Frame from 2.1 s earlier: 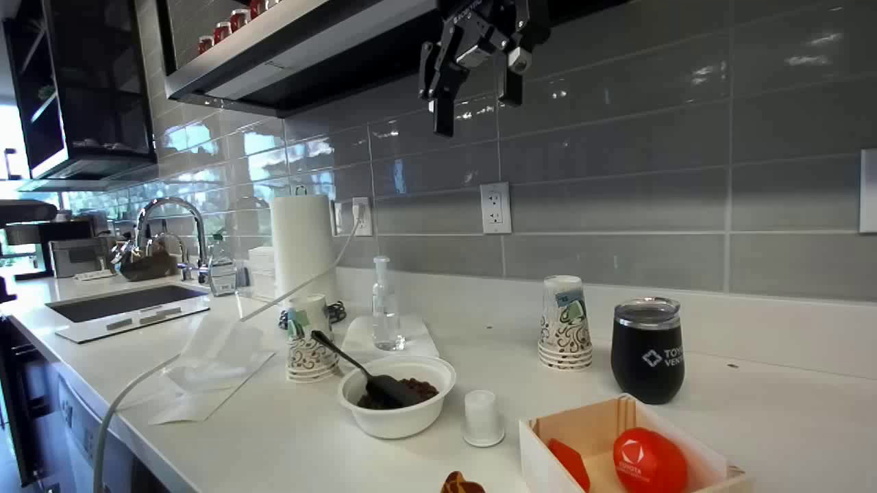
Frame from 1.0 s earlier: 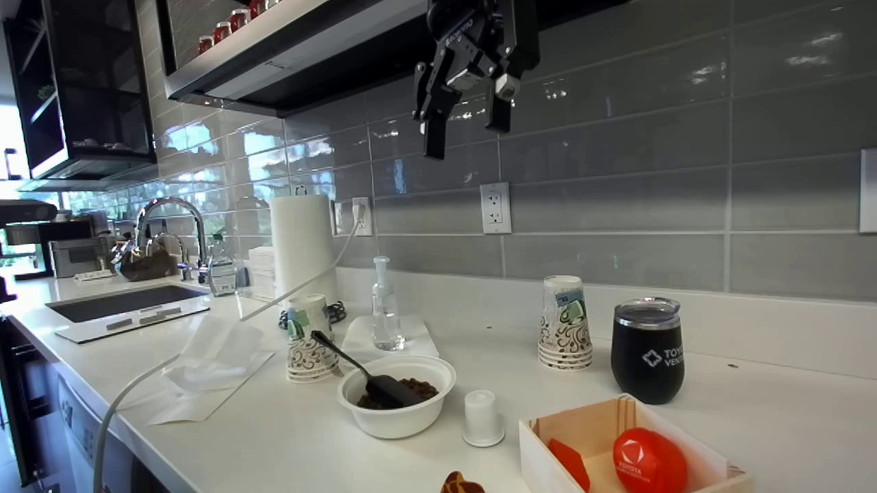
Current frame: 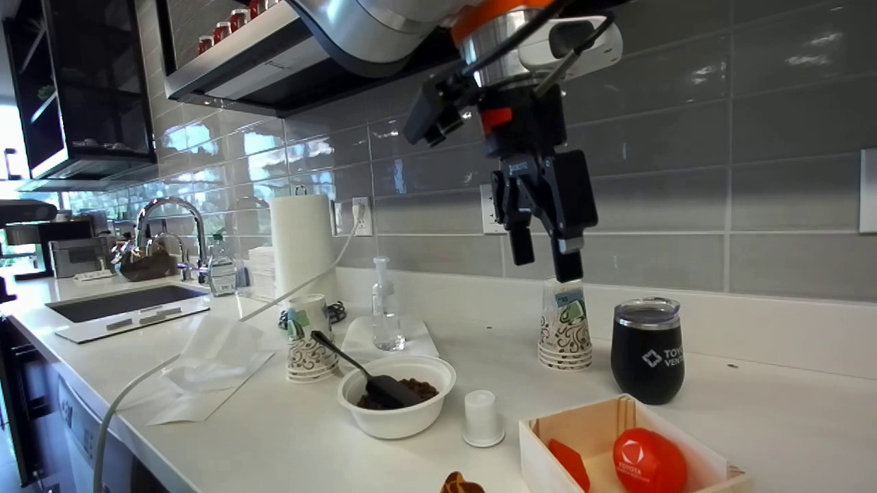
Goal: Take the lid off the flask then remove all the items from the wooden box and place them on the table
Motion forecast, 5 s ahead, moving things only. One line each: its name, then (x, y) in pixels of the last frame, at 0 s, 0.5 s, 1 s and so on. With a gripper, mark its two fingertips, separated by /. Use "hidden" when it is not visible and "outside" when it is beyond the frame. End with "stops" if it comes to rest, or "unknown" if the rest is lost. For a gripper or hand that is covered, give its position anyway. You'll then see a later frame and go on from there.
gripper: (573, 280)/(528, 266) (643, 270)/(591, 257) (678, 272)/(625, 260) (677, 303)/(629, 285) (676, 322)/(629, 300) (678, 326)/(631, 303) (680, 332)/(633, 308) (684, 332)/(640, 310) (685, 331)/(641, 310) (686, 321)/(642, 301) (678, 326)/(636, 306)

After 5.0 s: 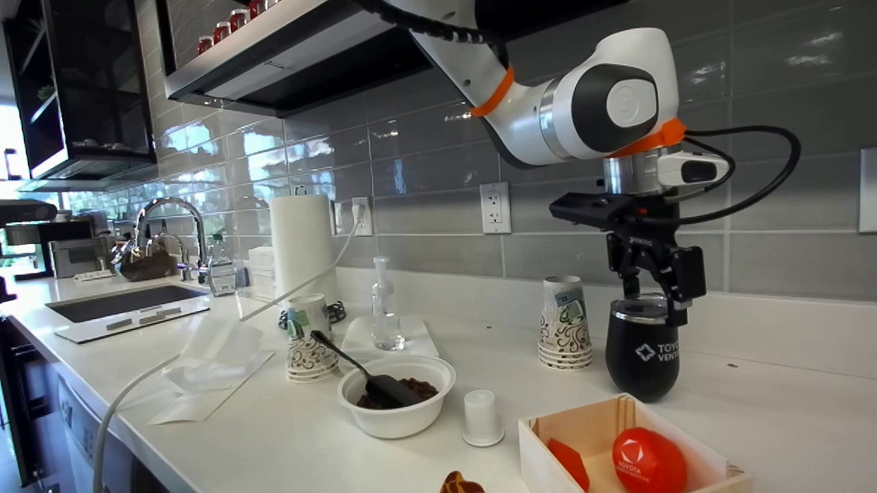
clear plastic lid: (644, 305) (640, 308) (636, 311) (636, 311) (636, 311) (636, 311) (637, 304) (652, 292) (693, 318) (707, 360) (718, 403)
gripper: (678, 326)/(636, 306) (670, 330)/(629, 311) (677, 330)/(631, 308) (678, 328)/(632, 306) (679, 321)/(633, 301) (673, 322)/(637, 305) (675, 311)/(638, 295) (693, 299)/(654, 283) (745, 331)/(701, 307) (769, 374)/(727, 338) (773, 433)/(733, 387)

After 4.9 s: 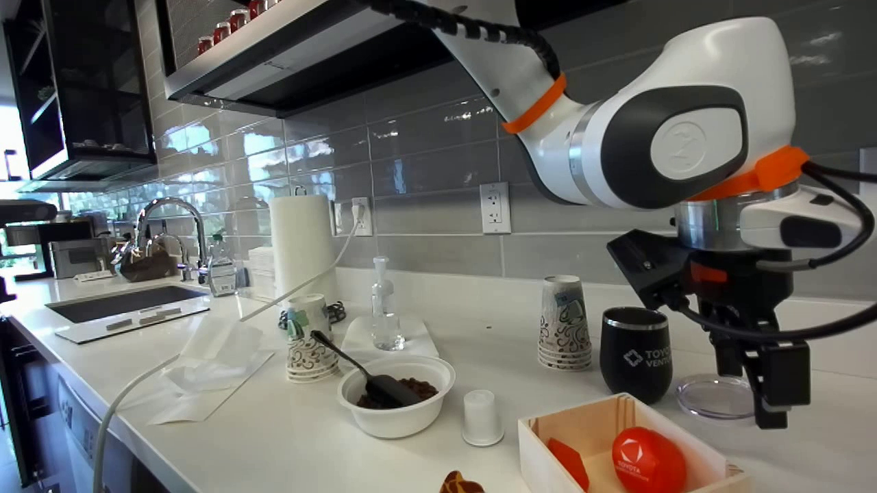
clear plastic lid: (718, 397) (720, 436) (728, 453) stops
gripper: (772, 426)/(733, 380) (772, 469)/(734, 417) (795, 471)/(742, 404) (726, 414)/(679, 360) (642, 396)/(606, 352) (621, 418)/(590, 374) (638, 445)/(603, 395) (659, 446)/(616, 395) (653, 463)/(625, 430) (639, 452)/(637, 451) (640, 446)/(639, 445)

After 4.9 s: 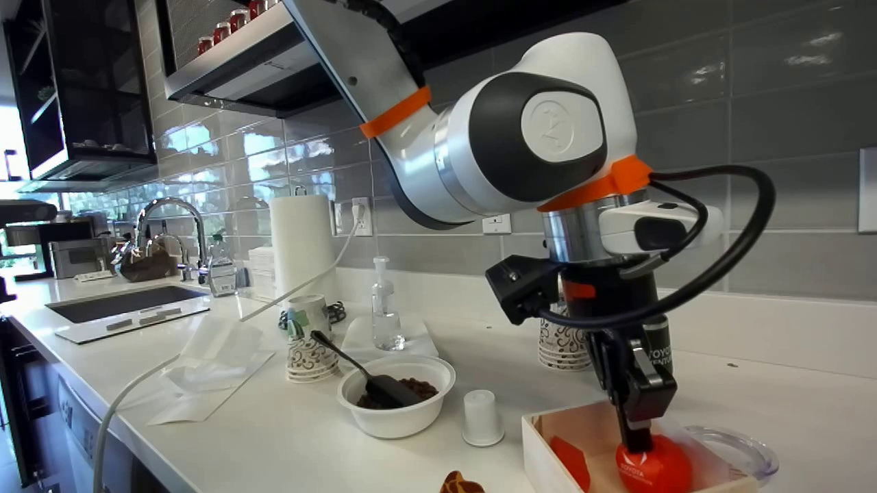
red rounded toy with white logo: (654, 468) (669, 414) (733, 447) (800, 485) (839, 492) stops
gripper: (640, 448)/(639, 447) (653, 398)/(652, 397) (734, 362)/(732, 361) (809, 416)/(803, 412) (792, 406)/(735, 374) (696, 375)/(627, 345) (625, 384)/(570, 357) (616, 417)/(567, 382) (627, 468)/(579, 420) outside/(593, 440) outside/(592, 459)

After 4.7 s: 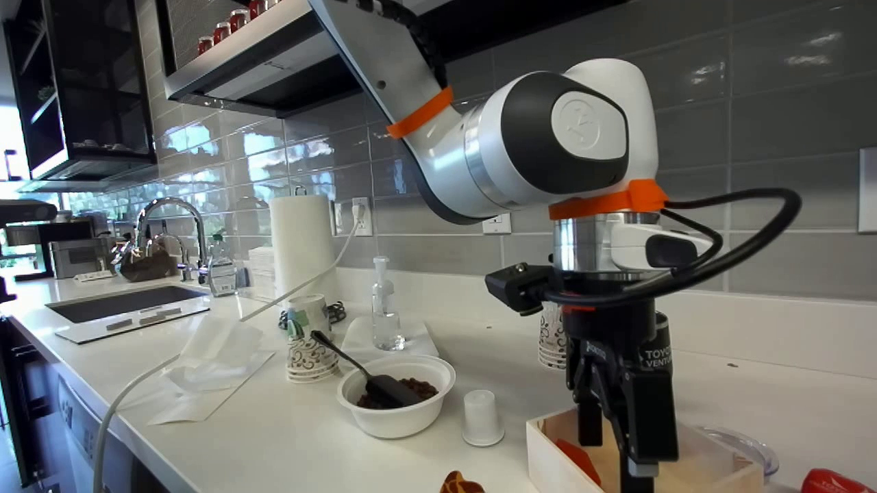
orange block: (577, 468) (577, 471) (576, 475) (573, 483) (573, 483) (573, 483) (573, 483) (577, 486) (577, 487) (572, 483) (565, 478)
wooden box: (639, 468) (636, 467) (633, 467) (628, 468) (628, 468) (628, 468) (628, 468) (634, 473) (634, 473) (628, 470) (620, 465)
gripper: outside/(593, 449) outside/(591, 458) outside/(594, 466) outside/(612, 492) (640, 478)/(639, 477) (635, 448)/(615, 421) (596, 463)/(563, 409) (602, 475)/(568, 415) outside/(585, 427) outside/(562, 432) outside/(553, 447)

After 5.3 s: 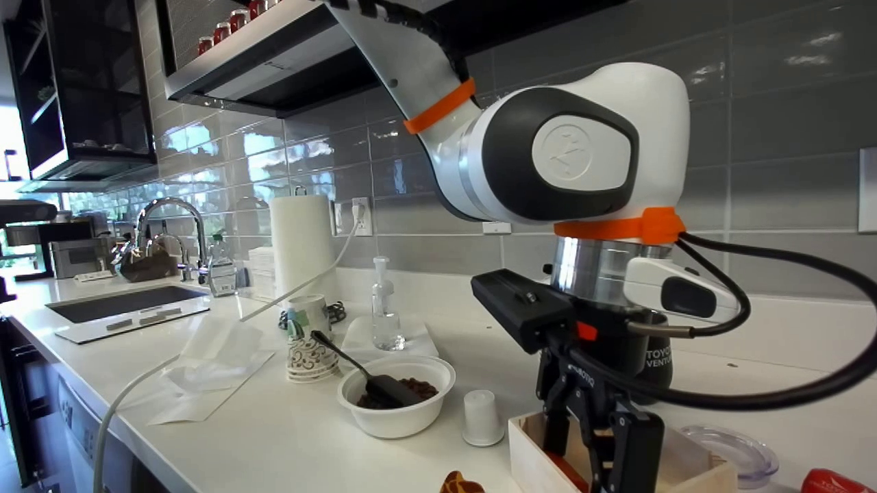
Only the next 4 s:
orange block: (565, 478) (570, 481) (592, 459) (643, 413) (721, 409) (751, 482) hidden hidden hidden
gripper: outside/(554, 456) outside/(564, 491) outside/(581, 479) (667, 435)/(635, 406) (766, 435)/(725, 403) outside/(759, 488) outside outside outside

